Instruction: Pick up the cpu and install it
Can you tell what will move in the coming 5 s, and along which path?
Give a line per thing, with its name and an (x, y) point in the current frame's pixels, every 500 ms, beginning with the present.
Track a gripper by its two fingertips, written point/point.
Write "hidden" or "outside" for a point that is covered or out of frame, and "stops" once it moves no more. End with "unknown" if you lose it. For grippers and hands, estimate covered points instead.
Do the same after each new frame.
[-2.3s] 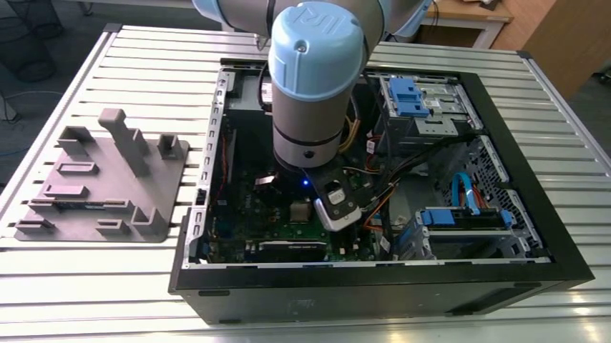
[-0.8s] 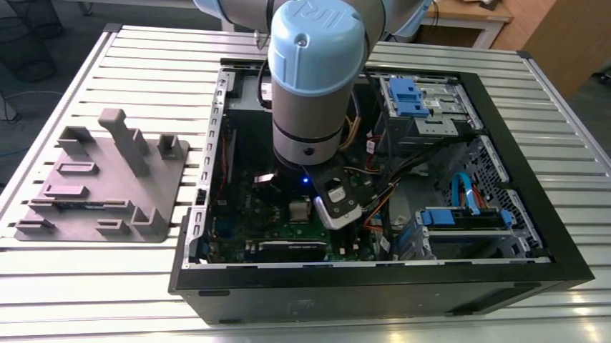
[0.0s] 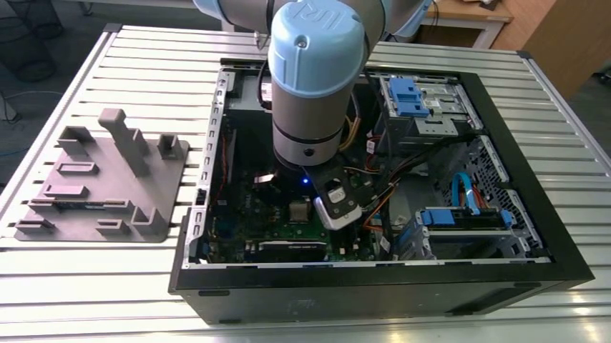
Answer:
gripper: (315, 221)/(293, 222) (315, 221)/(293, 222) (315, 221)/(293, 221) (309, 221)/(299, 222) (304, 221)/(304, 221) (304, 222)/(304, 222) (304, 222)/(304, 222) (304, 223)/(304, 223) (304, 219)/(304, 219) (305, 215)/(304, 215) (305, 214)/(305, 214)

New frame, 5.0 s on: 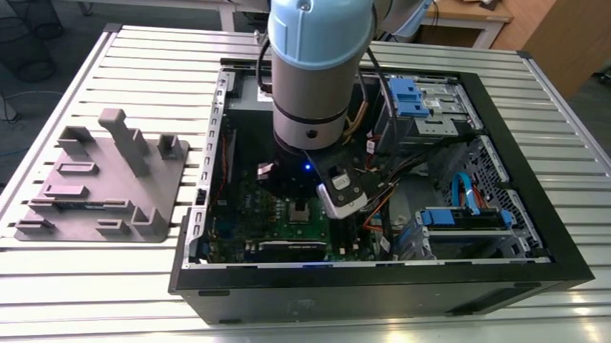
gripper: (305, 214)/(305, 214) (306, 210)/(305, 210) (307, 210)/(306, 210) (309, 210)/(309, 210) (310, 210)/(309, 210) (311, 210)/(310, 210) (313, 209)/(312, 209) (315, 207)/(315, 207) stops

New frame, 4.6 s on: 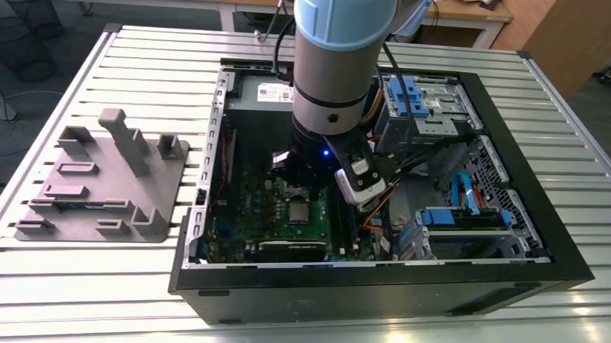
gripper: (318, 203)/(317, 203) (318, 203)/(318, 203) (322, 203)/(322, 203) (323, 203)/(323, 203) (324, 203)/(323, 203) (325, 203)/(325, 203) (326, 203)/(326, 203) (326, 203)/(326, 203) (327, 203)/(327, 203) (331, 202)/(330, 202) (332, 199)/(332, 199)

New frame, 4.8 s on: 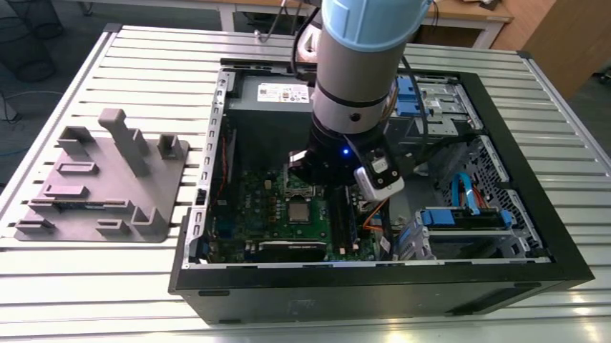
gripper: (332, 201)/(331, 201) (332, 197)/(331, 197) (332, 195)/(331, 195) (332, 195)/(331, 195) (332, 194)/(331, 194) (331, 193)/(331, 193) (331, 191)/(331, 191) stops

